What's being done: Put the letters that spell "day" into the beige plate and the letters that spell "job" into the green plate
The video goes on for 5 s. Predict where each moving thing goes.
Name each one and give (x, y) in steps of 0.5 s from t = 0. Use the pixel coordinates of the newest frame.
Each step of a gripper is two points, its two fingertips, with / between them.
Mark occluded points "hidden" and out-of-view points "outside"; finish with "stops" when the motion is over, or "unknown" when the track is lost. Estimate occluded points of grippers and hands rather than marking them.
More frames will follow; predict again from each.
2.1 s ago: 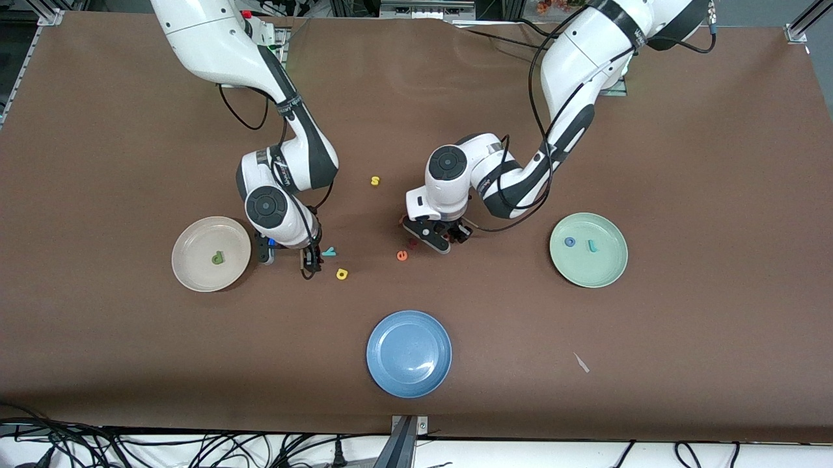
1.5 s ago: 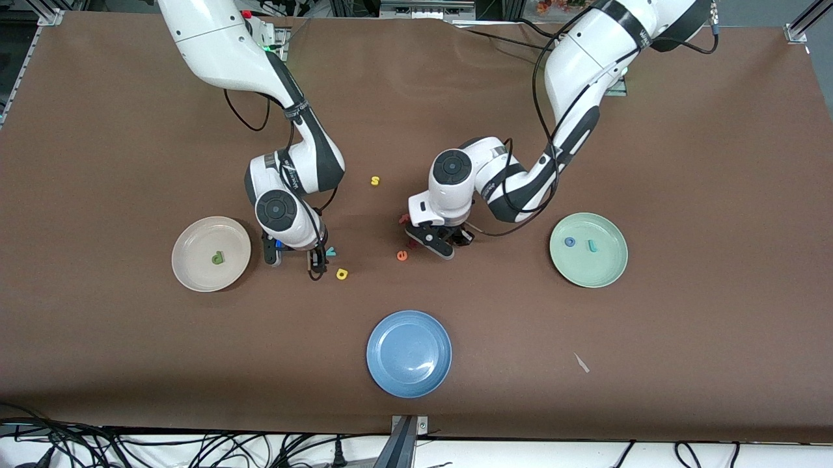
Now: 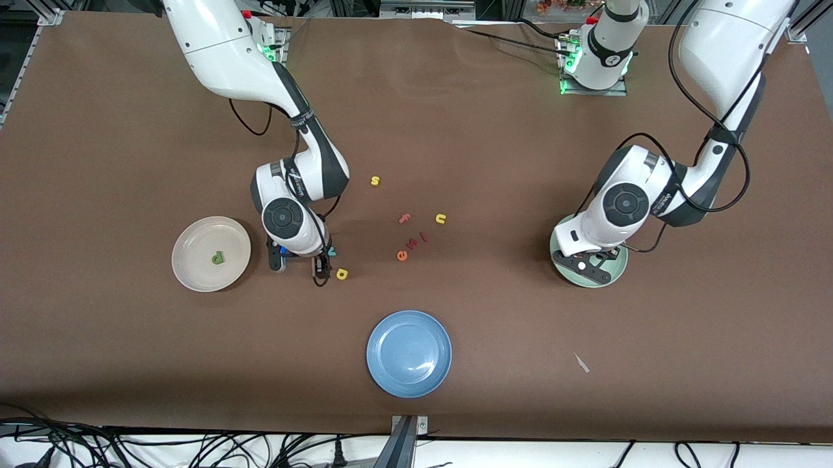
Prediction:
robot's left gripper: (577, 250)/(586, 254) (578, 252)/(587, 257) (578, 253)/(592, 261) (574, 253)/(608, 270) (599, 244)/(642, 258) (651, 233)/(705, 245) (699, 233)/(757, 241) (713, 198)/(767, 198) (704, 155)/(758, 157) (687, 161)/(740, 164) (702, 163)/(755, 164)
robot's right gripper: (325, 235)/(328, 268) (325, 236)/(328, 269) (326, 238)/(329, 268) (326, 240)/(329, 266) (327, 242)/(329, 266) (327, 244)/(329, 266) (327, 246)/(330, 267) (328, 248)/(330, 265) stops

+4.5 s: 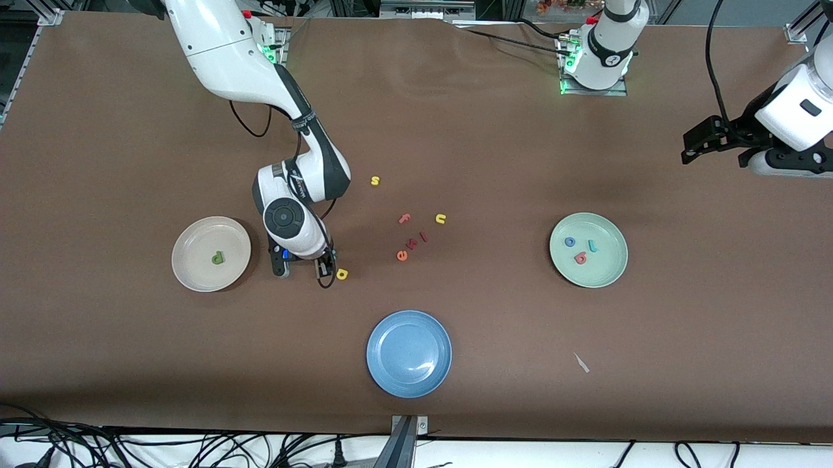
robot's right gripper: (328, 252)/(330, 261) (328, 253)/(330, 261) (328, 253)/(330, 261) (327, 253)/(330, 261) (323, 256)/(327, 264) (311, 257)/(317, 263) (283, 260)/(292, 264) (255, 265)/(264, 266) (225, 263)/(235, 264) (208, 256)/(220, 256) (204, 256)/(240, 259)

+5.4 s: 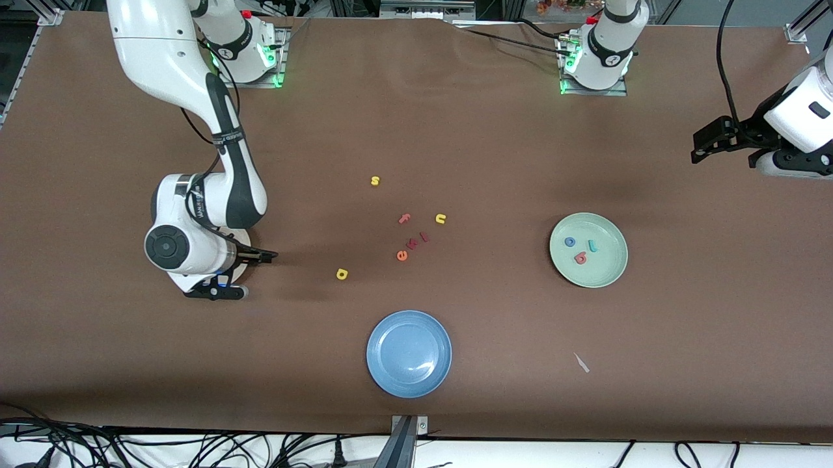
robot's right gripper: (229, 256)/(264, 258) (270, 251)/(302, 264) (296, 253)/(328, 266) (308, 259)/(341, 268) (317, 266)/(351, 273) (321, 268)/(354, 274) (323, 270)/(356, 276) (326, 271)/(354, 277) (335, 272)/(350, 276) stops

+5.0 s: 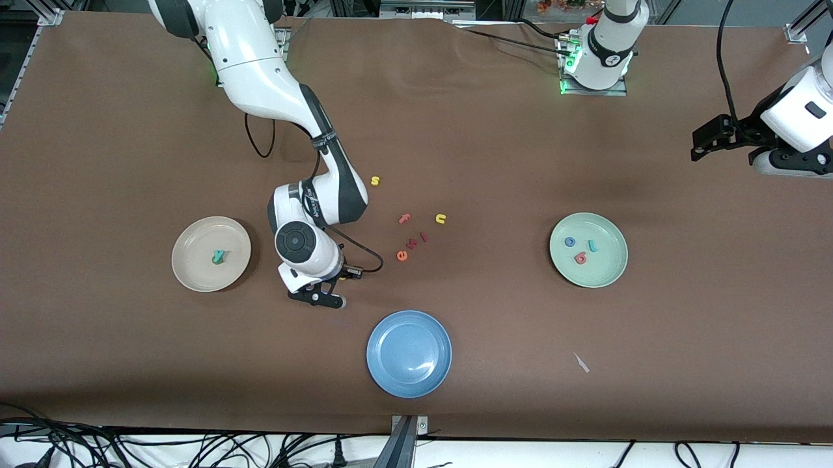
yellow letter d: hidden hidden (282, 278) (250, 274) (236, 267) (237, 268) (237, 268) hidden hidden (237, 268) (237, 268)
robot's right gripper: (338, 273)/(348, 275) (333, 274)/(343, 276) (282, 277)/(294, 277) (240, 273)/(251, 271) (222, 264)/(233, 261) (217, 262)/(235, 255) (216, 259)/(251, 250) (232, 247)/(269, 244) (249, 229)/(287, 235) (270, 213)/(308, 222) (238, 209)/(278, 217)

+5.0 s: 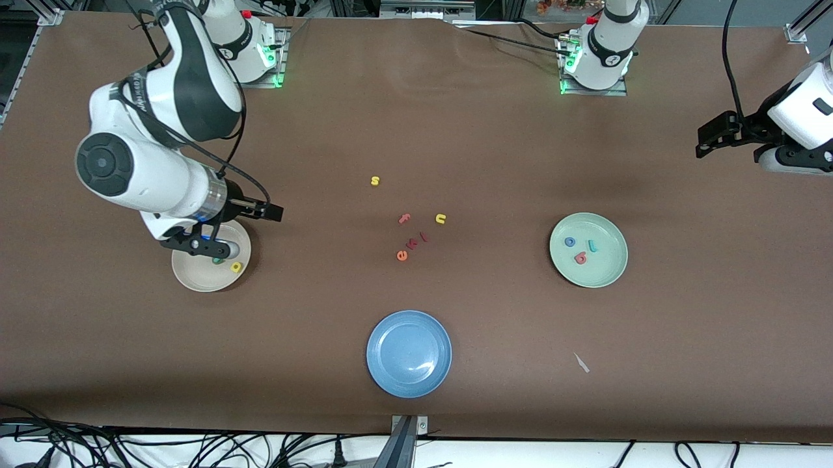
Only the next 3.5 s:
robot's right gripper: (236, 209)/(276, 217) (148, 211)/(192, 213) (106, 202)/(154, 206) (82, 166)/(132, 172) (70, 174)/(121, 174) (75, 180)/(127, 179) stops

